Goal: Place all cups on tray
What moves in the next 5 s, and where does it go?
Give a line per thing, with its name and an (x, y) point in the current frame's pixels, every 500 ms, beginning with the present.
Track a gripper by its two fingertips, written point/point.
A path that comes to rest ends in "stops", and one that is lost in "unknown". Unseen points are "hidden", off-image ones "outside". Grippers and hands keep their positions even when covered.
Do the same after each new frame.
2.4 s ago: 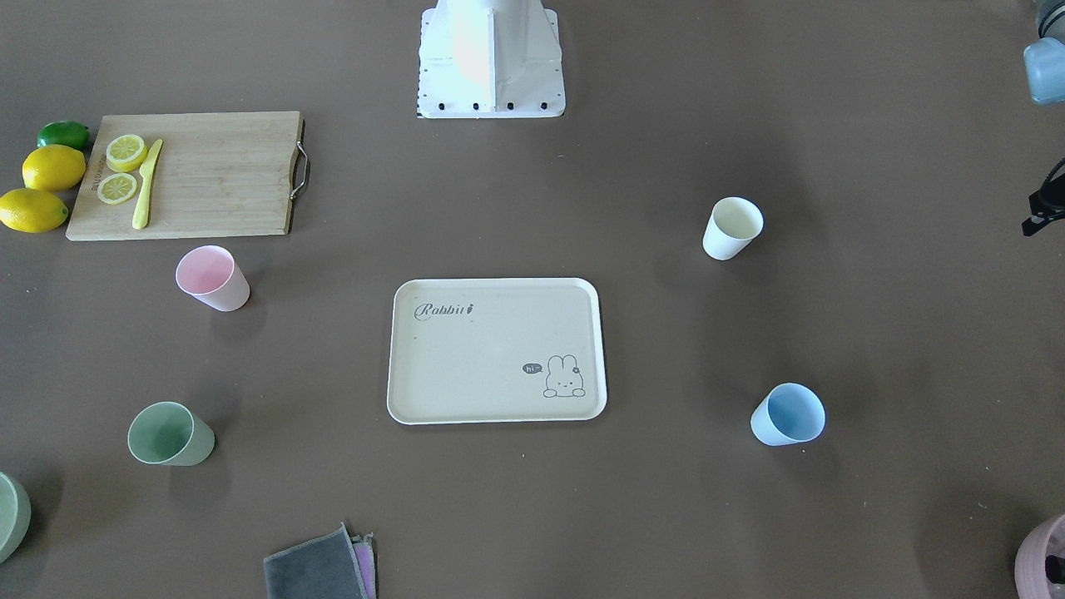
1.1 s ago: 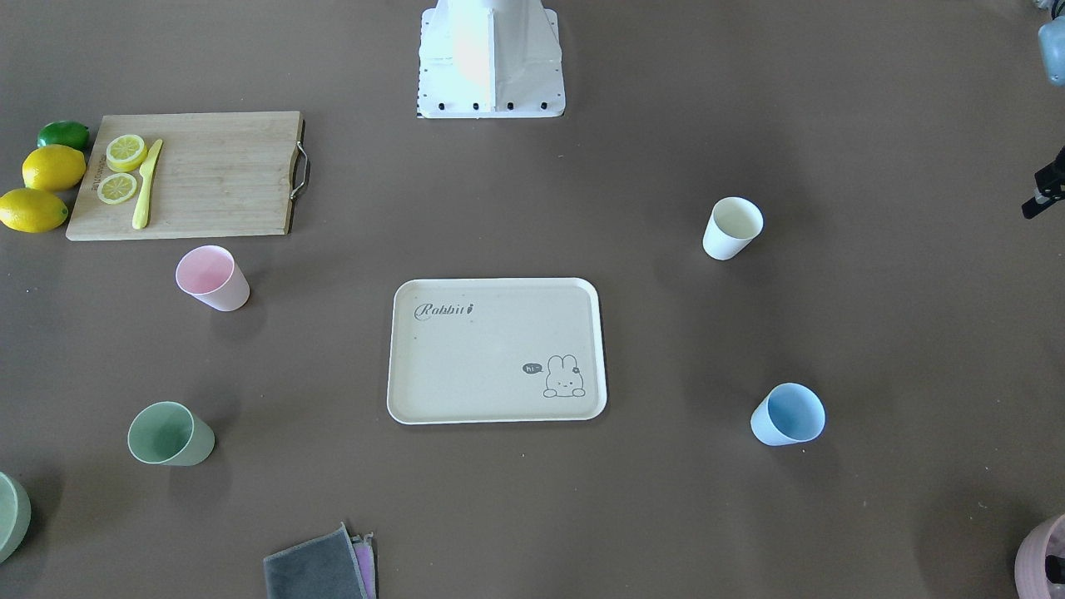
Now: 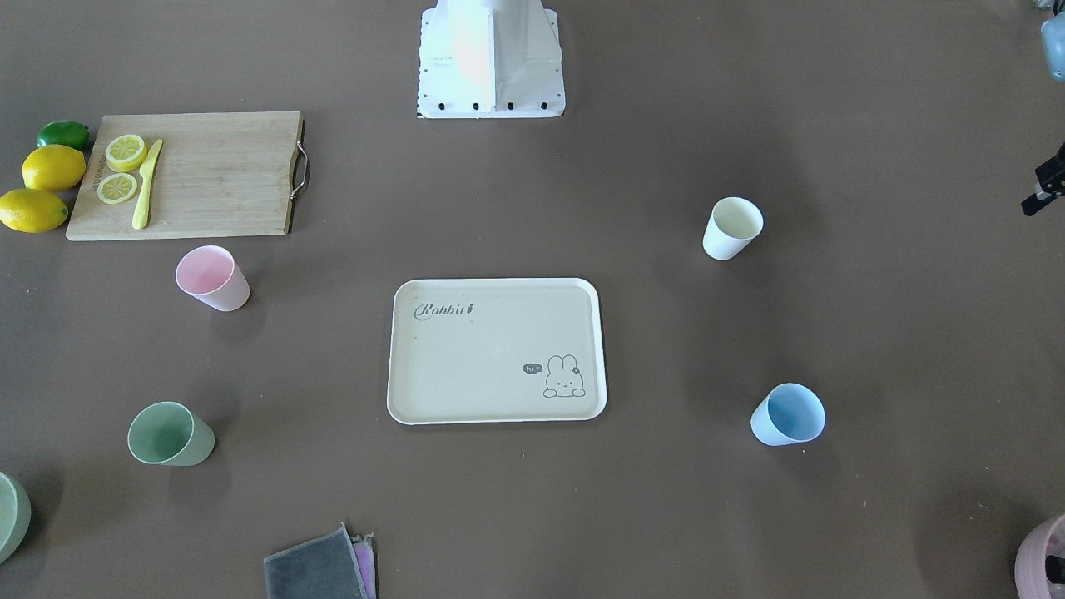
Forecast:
pink cup: (213, 278) (213, 278) (213, 278) (213, 278) (213, 278) (218, 273) (273, 284) (327, 292) (379, 298) (413, 302) (417, 303)
cream cup: (732, 228) (732, 228) (732, 228) (732, 228) (732, 228) (732, 228) (732, 228) (729, 227) (724, 224) (700, 236) (648, 268)
robot's left gripper: outside/(1027, 213) (1039, 242)/(980, 225) (974, 262)/(914, 249) (917, 274)/(858, 266) (903, 271)/(844, 263) (886, 256)/(830, 250) (829, 234)/(773, 230) (797, 227)/(746, 222) (776, 228)/(741, 227) (725, 223)/(724, 223) (655, 259)/(653, 259)
robot's right gripper: outside outside (62, 235)/(7, 256) (180, 259)/(125, 273) (202, 269)/(157, 280) (199, 278)/(192, 279) (242, 283)/(240, 284) (320, 311)/(318, 311) (381, 309)/(380, 309) (400, 304)/(393, 306) (383, 302)/(337, 307)

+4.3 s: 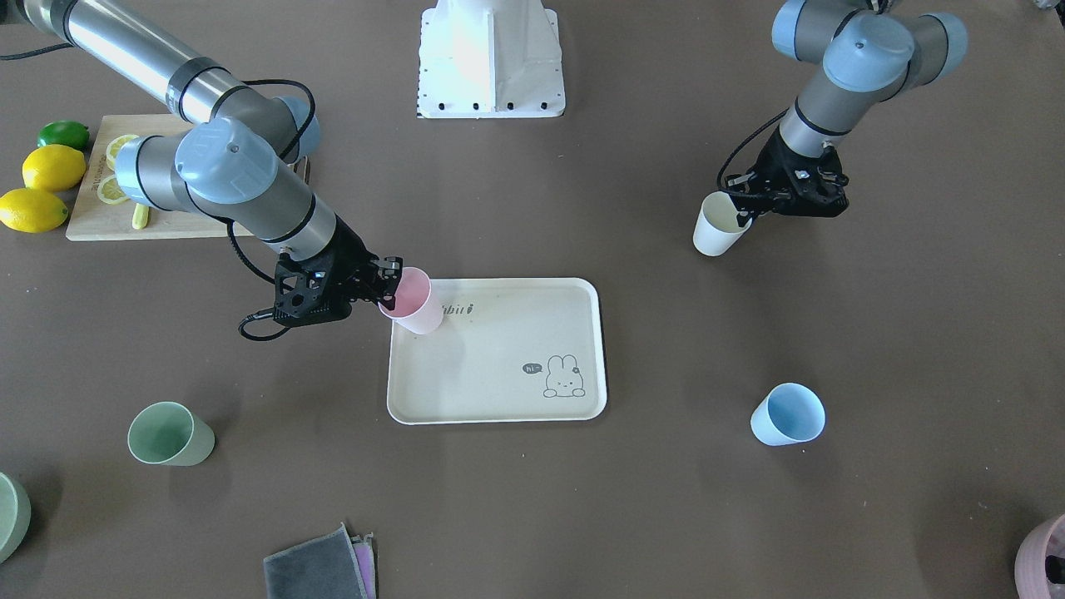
cream cup: (721, 223) (668, 256) (616, 288) (564, 321) (556, 326) (551, 330) stops
green cup: (170, 434) (170, 434) (170, 434) (170, 434) (175, 430) (180, 425) (186, 420) (292, 403) (348, 389) (388, 376) (416, 366)
blue cup: (787, 414) (787, 414) (787, 414) (787, 414) (787, 414) (787, 414) (787, 414) (787, 414) (782, 413) (775, 412) (750, 408)
robot's left gripper: (742, 224)/(741, 224) (686, 241)/(685, 241) (615, 284)/(613, 284) (585, 316)/(583, 316) (577, 336)/(556, 336) (630, 352)/(567, 353) (816, 387)/(750, 378) (896, 402)/(830, 395) (878, 416)/(815, 411) (831, 418)/(787, 414) (772, 417)/(770, 417)
robot's right gripper: (391, 306)/(389, 306) (406, 302)/(375, 306) (306, 325)/(245, 332) (179, 387)/(112, 393) (156, 426)/(95, 425) (156, 426)/(117, 423) (159, 418)/(155, 418) (264, 403)/(260, 402) (368, 373)/(365, 373) (399, 358)/(386, 357) (378, 368)/(320, 364)

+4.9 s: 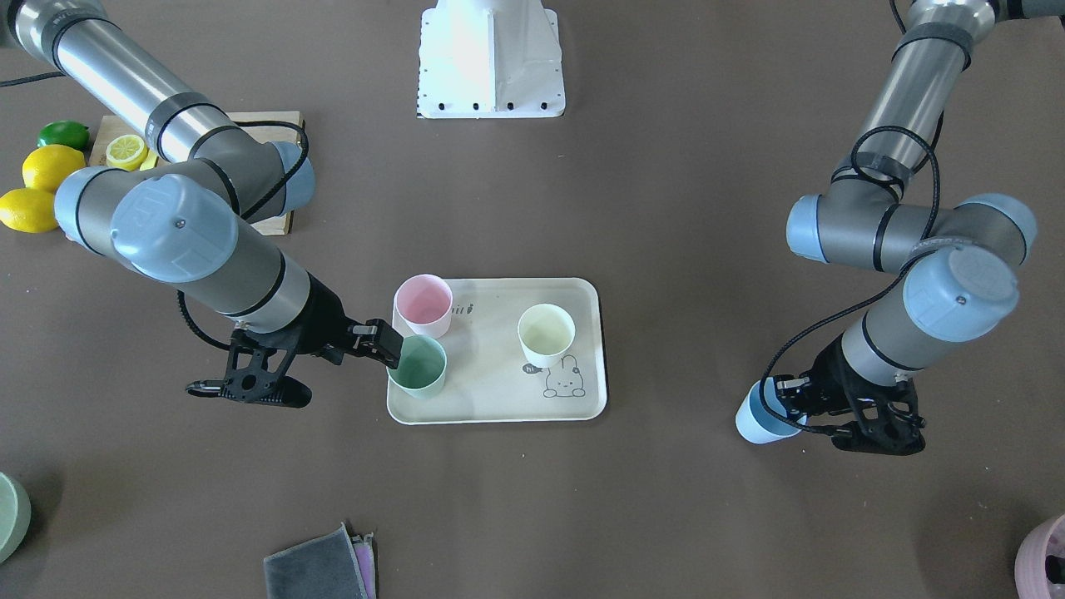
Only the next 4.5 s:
blue cup: (770, 411) (699, 401) (627, 391) (571, 383) stops
robot's left gripper: (796, 416)/(787, 415) (666, 390)/(664, 390) (592, 373)/(590, 373) (617, 376)/(580, 377) (739, 346)/(673, 345) (962, 277)/(885, 264) outside/(1039, 230) outside/(1044, 215) outside/(1036, 216) outside/(1033, 204)
robot's right gripper: (393, 362)/(347, 359) (325, 383)/(263, 381) (285, 390)/(223, 389) (274, 391)/(212, 389) (192, 402)/(130, 400) outside outside outside outside outside

